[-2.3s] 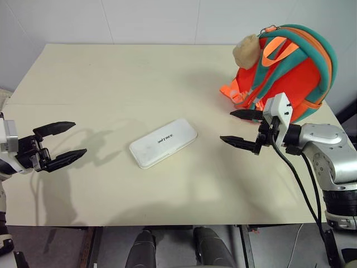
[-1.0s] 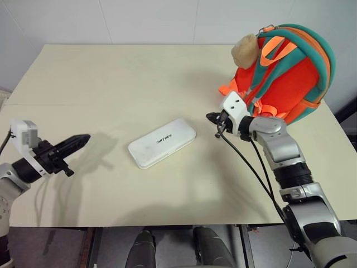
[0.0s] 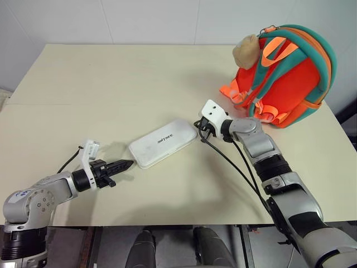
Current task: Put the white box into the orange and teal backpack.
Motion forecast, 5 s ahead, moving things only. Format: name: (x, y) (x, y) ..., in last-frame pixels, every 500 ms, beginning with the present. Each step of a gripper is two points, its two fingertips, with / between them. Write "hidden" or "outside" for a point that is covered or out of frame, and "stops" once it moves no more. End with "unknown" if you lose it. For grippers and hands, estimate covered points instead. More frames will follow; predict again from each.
white box: (163, 143) (164, 145) (163, 150) (165, 161) (169, 167) stops
left gripper: (133, 161)/(133, 163) (133, 156)/(133, 157) (128, 152)/(128, 154) (128, 162)/(128, 164) (132, 168)/(132, 170) (126, 160)/(126, 161) (118, 142)/(121, 144) (114, 134)/(123, 139) (116, 140)/(124, 142) (120, 149)/(126, 148) (129, 154)/(136, 149)
right gripper: (194, 123)/(194, 125) (195, 134)/(195, 135) (198, 148)/(198, 150) (202, 160)/(202, 162) (207, 168)/(207, 170) (218, 158)/(218, 159) (220, 135)/(220, 137) (224, 128)/(217, 146) (224, 143)/(220, 168) (212, 146)/(210, 170) (208, 144)/(206, 168)

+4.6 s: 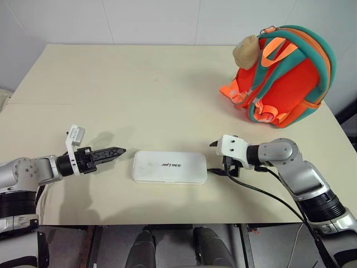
white box: (171, 167) (169, 167) (173, 178) (175, 179) (175, 179) (174, 179) (168, 177) (167, 177) (166, 178) (165, 179) (164, 171)
left gripper: (120, 151)/(127, 150) (131, 155)/(139, 149) (141, 160)/(150, 153) (137, 157)/(144, 152) (136, 157)/(143, 154) (137, 161)/(144, 158) (138, 166)/(145, 163) (137, 168)/(144, 164) (132, 171)/(139, 167) (133, 175)/(141, 171) (137, 170)/(145, 164)
right gripper: (209, 146)/(207, 170) (208, 144)/(206, 168) (206, 142)/(204, 166) (213, 140)/(209, 164) (222, 154)/(224, 179) (210, 163)/(214, 189) (204, 154)/(206, 179) (204, 149)/(205, 174) (203, 148)/(204, 173) (202, 149)/(204, 174) (204, 142)/(204, 167)

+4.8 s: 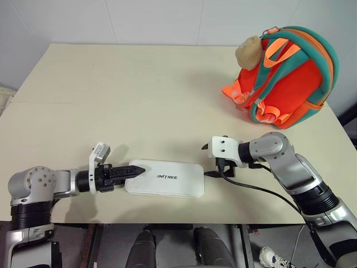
white box: (165, 179) (163, 160) (162, 140) (160, 124) (159, 116) (159, 116) (154, 116) (141, 111) (129, 107) (115, 98) (111, 98)
orange and teal backpack: (286, 76) (286, 76) (286, 76) (286, 76) (286, 76) (285, 76) (284, 75) (256, 89) (227, 104) (218, 117) (222, 122)
beige plush zipper charm: (247, 52) (247, 52) (247, 52) (247, 52) (247, 52) (247, 52) (245, 50) (216, 76) (187, 102) (178, 122) (180, 130)
left gripper: (138, 176)/(146, 170) (137, 160)/(144, 154) (136, 145)/(141, 139) (135, 131)/(140, 126) (136, 124)/(140, 118) (137, 123)/(141, 118) (132, 125)/(137, 119) (121, 119)/(125, 114) (109, 114)/(113, 109) (92, 109)/(97, 102) (82, 109)/(87, 106)
right gripper: (201, 149)/(204, 174) (208, 132)/(204, 156) (215, 115)/(205, 138) (244, 99)/(226, 117) (282, 85)/(256, 92) (276, 75)/(256, 77) (261, 70)/(253, 70) (235, 94)/(230, 96) (210, 119)/(208, 122) (201, 140)/(200, 143) (204, 147)/(203, 150)

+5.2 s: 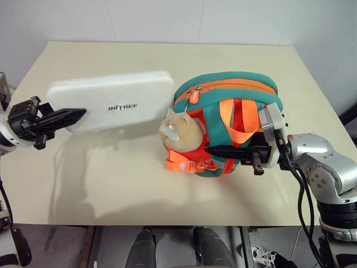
white box: (112, 102) (150, 109) hidden hidden hidden hidden hidden hidden hidden hidden hidden
orange and teal backpack: (223, 122) (223, 121) (223, 120) (223, 120) (221, 119) (220, 118) (219, 118) (219, 120) (218, 123) (216, 122) (215, 121)
beige plush zipper charm: (181, 131) (183, 134) (182, 131) (179, 129) (176, 128) (177, 126) (181, 127) (172, 115) (155, 94) (138, 115) (138, 129)
left gripper: (81, 111)/(87, 111) (120, 98)/(126, 113) (167, 104)/(168, 115) (197, 103)/(194, 120) (172, 94)/(179, 121) (150, 91)/(160, 122) (176, 105)/(186, 133) (170, 100)/(178, 119) (150, 82)/(156, 95) (135, 103)/(140, 116) (134, 116)/(139, 131)
right gripper: (206, 147)/(205, 150) (204, 147)/(202, 149) (202, 146)/(201, 148) (201, 144)/(200, 147) (201, 142)/(200, 144) (201, 142)/(200, 144) (201, 140)/(200, 143) (202, 143)/(201, 145) stops

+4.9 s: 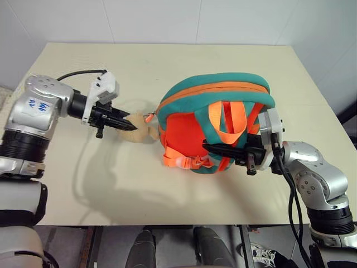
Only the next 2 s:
beige plush zipper charm: (137, 128) (143, 135) (147, 136) (150, 136) (152, 137)
left gripper: (132, 114)/(138, 129) (139, 123)/(144, 137) (119, 116)/(125, 136) (99, 110)/(106, 136) (85, 105)/(93, 134)
right gripper: (204, 144)/(202, 146) (204, 143)/(202, 145) (238, 133)/(232, 144) (272, 123)/(262, 143) (301, 107)/(286, 132)

